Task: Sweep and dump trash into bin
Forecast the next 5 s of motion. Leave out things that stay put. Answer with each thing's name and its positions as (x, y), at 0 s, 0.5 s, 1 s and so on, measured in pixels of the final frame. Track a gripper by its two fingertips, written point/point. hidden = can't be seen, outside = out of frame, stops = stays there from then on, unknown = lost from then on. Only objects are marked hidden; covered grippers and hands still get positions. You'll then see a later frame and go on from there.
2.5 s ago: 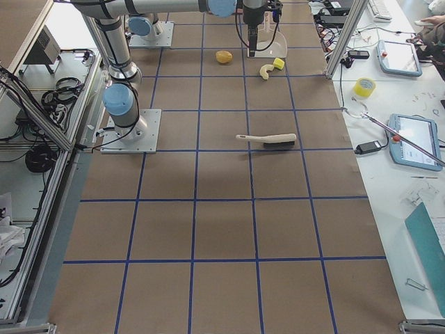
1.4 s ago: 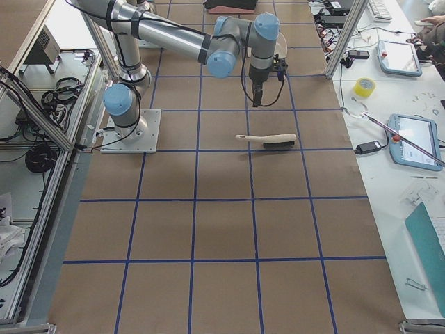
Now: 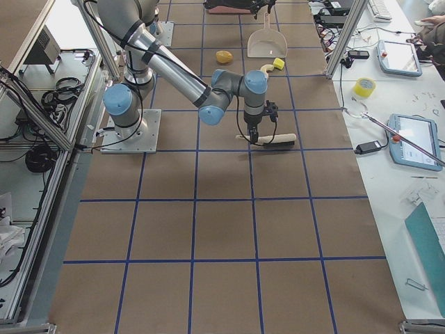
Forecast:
cream hand brush with black bristles: (271, 140) (271, 140) (272, 135) (274, 121) (275, 106) (275, 93) (270, 81) (270, 74) (265, 66) (262, 57) (259, 50)
yellow sponge piece: (279, 63) (279, 63) (279, 63) (279, 63) (279, 63) (279, 63) (279, 63) (279, 63) (279, 60) (279, 56) (280, 51)
pale curved peel piece: (266, 70) (266, 70) (266, 70) (266, 70) (266, 70) (266, 70) (266, 70) (266, 67) (268, 61) (268, 53) (267, 46)
robot's left gripper: (269, 15)/(257, 20) (272, 21)/(259, 23) (271, 24)/(260, 25) stops
robot's right gripper: (250, 130)/(252, 144) (249, 135)/(251, 147) (248, 138)/(249, 145) (249, 138)/(249, 143) (254, 118)/(254, 123) (253, 89)/(253, 93) (249, 76)/(249, 80) (250, 71)/(250, 74) (248, 63)/(247, 66) (243, 52)/(242, 55) (241, 42)/(240, 46)

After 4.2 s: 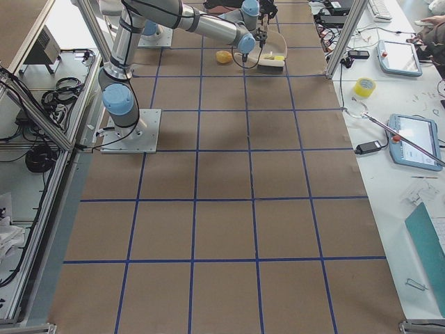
cream hand brush with black bristles: (264, 63) (261, 55) (256, 51) (245, 55) (235, 58) (225, 61) (220, 61) (220, 56) (220, 51) (219, 45) (222, 46)
beige dustpan: (267, 42) (267, 42) (264, 41) (255, 38) (246, 34) (235, 34) (223, 39) (223, 41) stops
orange-brown bread roll: (224, 57) (224, 57) (224, 57) (224, 57) (224, 57) (224, 57) (224, 57) (224, 53) (225, 49) (225, 47) (226, 46)
yellow sponge piece: (279, 59) (280, 54) (277, 50) (267, 46) (257, 42) (245, 41) (232, 46) (233, 47) (234, 46) (236, 45) (237, 43)
pale curved peel piece: (268, 58) (268, 51) (264, 45) (255, 41) (246, 37) (235, 36) (221, 41) (222, 43) (223, 43) (226, 41) (227, 41)
robot's left gripper: (268, 25)/(263, 25) (268, 25)/(263, 25) (268, 25)/(263, 25) (268, 21)/(263, 22) (256, 13)/(251, 13) (235, 15)/(230, 14) (227, 19)/(222, 19) (226, 22)/(221, 21) (228, 21)/(222, 21) stops
robot's right gripper: (246, 59)/(245, 63) (243, 49)/(242, 53) (240, 40)/(239, 43) (241, 40)/(239, 44) (223, 48)/(222, 52) (200, 56)/(199, 59) (199, 55)/(198, 59) (201, 50)/(200, 53) (201, 45)/(200, 48) (199, 36)/(198, 40) (202, 42)/(201, 45)

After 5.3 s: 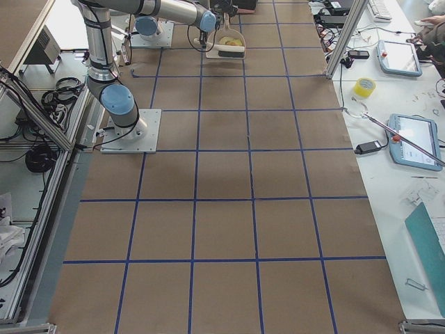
cream hand brush with black bristles: (225, 49) (243, 64) (260, 80) (269, 106) (278, 132) (277, 137) (274, 138) (274, 139) (272, 139) stops
beige dustpan: (226, 42) (236, 34) (246, 26) hidden hidden hidden hidden hidden hidden hidden hidden
pale curved peel piece: (227, 41) (240, 36) (252, 31) hidden hidden hidden hidden hidden hidden hidden hidden
robot's left gripper: (230, 23)/(225, 23) (231, 23)/(226, 23) (238, 17)/(233, 19) outside outside outside outside outside outside outside outside
robot's right gripper: (205, 44)/(204, 48) (215, 52)/(214, 55) (236, 72)/(235, 75) (251, 106)/(250, 110) (255, 130)/(255, 134) (252, 134)/(252, 138) (251, 134)/(251, 139) (251, 135)/(251, 139) (250, 135)/(250, 141) (251, 132)/(251, 142) (255, 120)/(255, 136)

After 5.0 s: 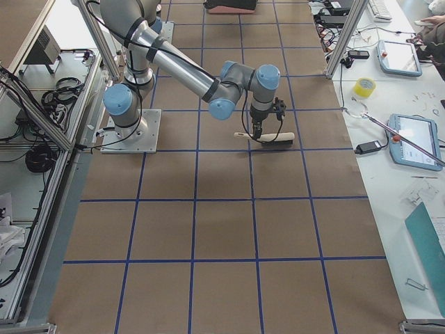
beige dustpan: hidden (276, 6) (273, 19) (270, 33) (267, 42) stops
robot's left gripper: outside outside (275, 11)/(270, 12) (270, 23)/(265, 23) (268, 25)/(263, 25) (267, 25)/(262, 25) (271, 21)/(260, 22) (270, 4)/(255, 7) outside outside outside
robot's right gripper: (255, 121)/(255, 136) (258, 95)/(260, 111) (251, 71)/(252, 86) (241, 52)/(243, 66) (239, 49)/(241, 63) (239, 48)/(241, 63) (239, 48)/(241, 62) (238, 40)/(240, 55) (239, 38)/(241, 52) (244, 38)/(247, 52) (244, 39)/(247, 53)

